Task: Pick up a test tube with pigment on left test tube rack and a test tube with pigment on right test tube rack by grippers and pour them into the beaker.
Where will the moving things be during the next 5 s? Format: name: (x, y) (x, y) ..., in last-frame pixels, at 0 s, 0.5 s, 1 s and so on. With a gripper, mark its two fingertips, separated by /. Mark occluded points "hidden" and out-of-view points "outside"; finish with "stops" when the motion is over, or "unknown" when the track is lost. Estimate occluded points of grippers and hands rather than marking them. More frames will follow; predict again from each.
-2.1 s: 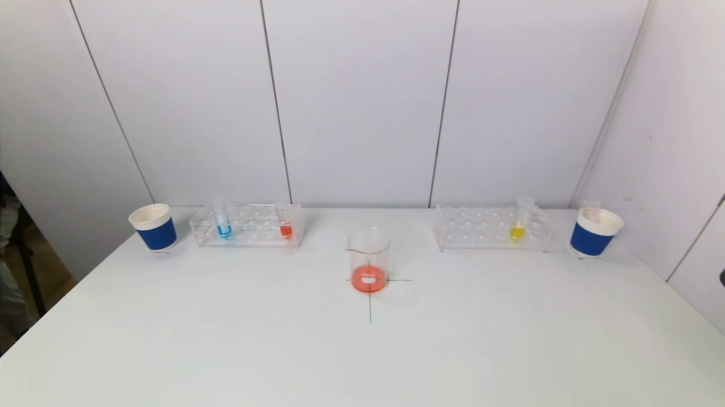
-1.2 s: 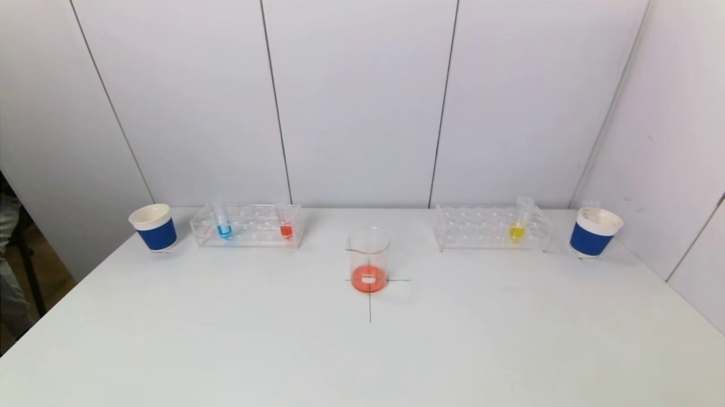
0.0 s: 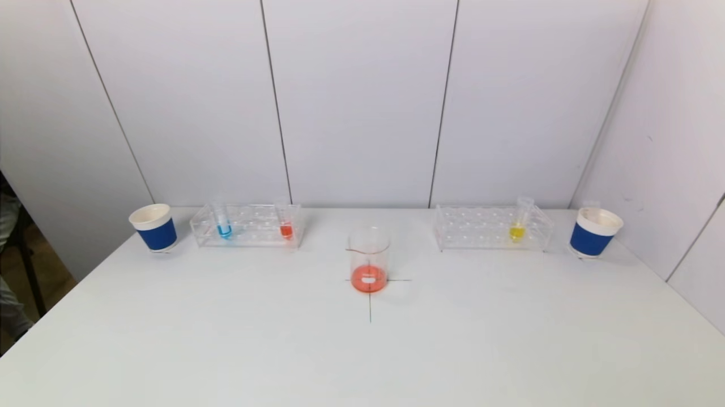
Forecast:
robot's left gripper: outside outside outside outside/(3, 94) (48, 98)/(122, 98) (29, 89)/(103, 89) (16, 93)/(88, 89) (5, 95)/(77, 90) (16, 107)/(84, 102) (14, 108)/(80, 101) (35, 108)/(100, 102)

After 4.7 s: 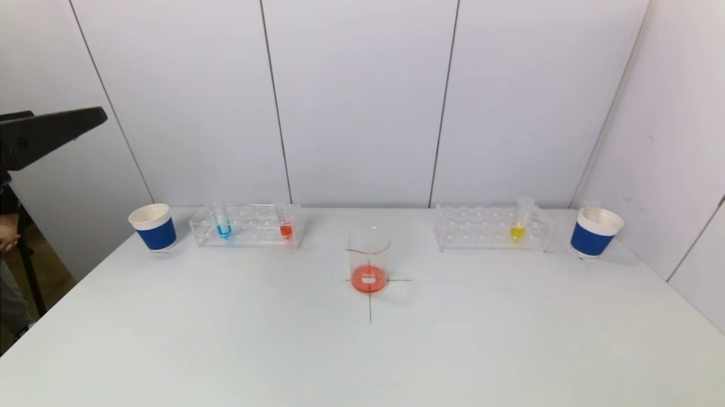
robot's left gripper: (19, 108)/(86, 101) (60, 103)/(123, 97) (134, 119)/(188, 117) (169, 144)/(213, 145) (188, 166)/(228, 167) (185, 180)/(224, 183) (185, 193)/(224, 196) (189, 203)/(227, 206) (194, 205)/(230, 208) stops

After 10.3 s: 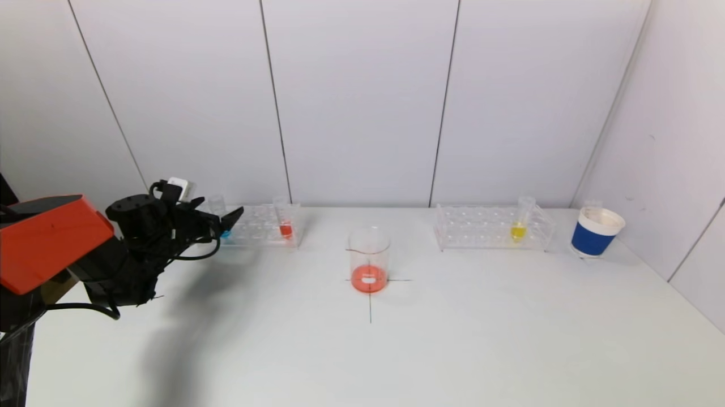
test tube with blue liquid: (222, 219) (222, 219) (222, 219) (222, 219) (222, 219) (221, 219) (221, 218) (221, 218) (221, 216) (212, 188) (203, 156)
robot's left gripper: (201, 196)/(237, 204) (201, 198)/(237, 205) (200, 196)/(237, 204) (199, 194)/(236, 202) (199, 194)/(236, 201) (205, 195)/(231, 201) (214, 197)/(222, 199) (214, 198)/(222, 200) (213, 197)/(222, 199) (206, 177)/(215, 179) (195, 137)/(205, 139)

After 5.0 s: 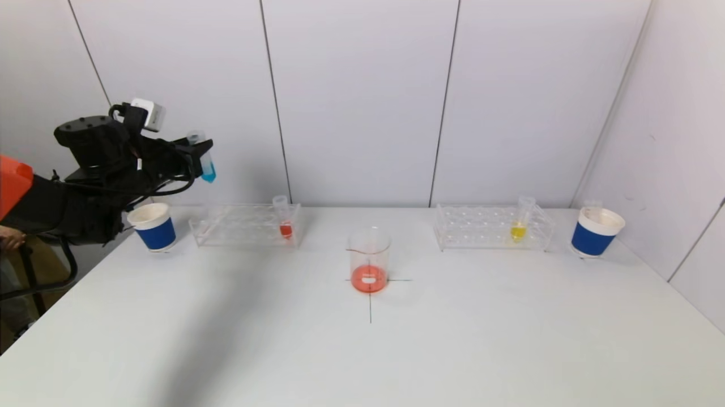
test tube with blue liquid: (203, 156) (236, 130) (270, 104) (293, 107) (315, 115) (335, 127) (345, 150) (349, 168) (351, 175) (352, 181) (352, 190)
robot's left gripper: (195, 137)/(205, 139) (213, 95)/(223, 97) (261, 68)/(272, 73) (290, 80)/(300, 89) (321, 93)/(329, 104) (343, 104)/(350, 117) (355, 127)/(362, 140) (362, 151)/(367, 164) (362, 158)/(367, 171) (362, 165)/(367, 178) (362, 176)/(366, 188)

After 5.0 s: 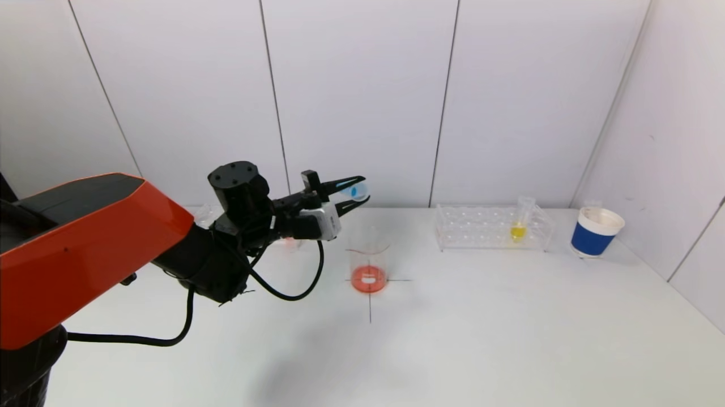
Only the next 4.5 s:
test tube with blue liquid: (352, 190) (354, 201) (353, 206) (350, 210) (350, 209) (351, 203) stops
robot's left gripper: (362, 176)/(366, 188) (364, 186)/(367, 198) (364, 197)/(366, 208) (364, 199)/(366, 210) (363, 200)/(364, 211) (364, 192)/(364, 203) (362, 191)/(362, 201) (360, 190)/(359, 200) (360, 192)/(359, 203) (360, 196)/(359, 205)

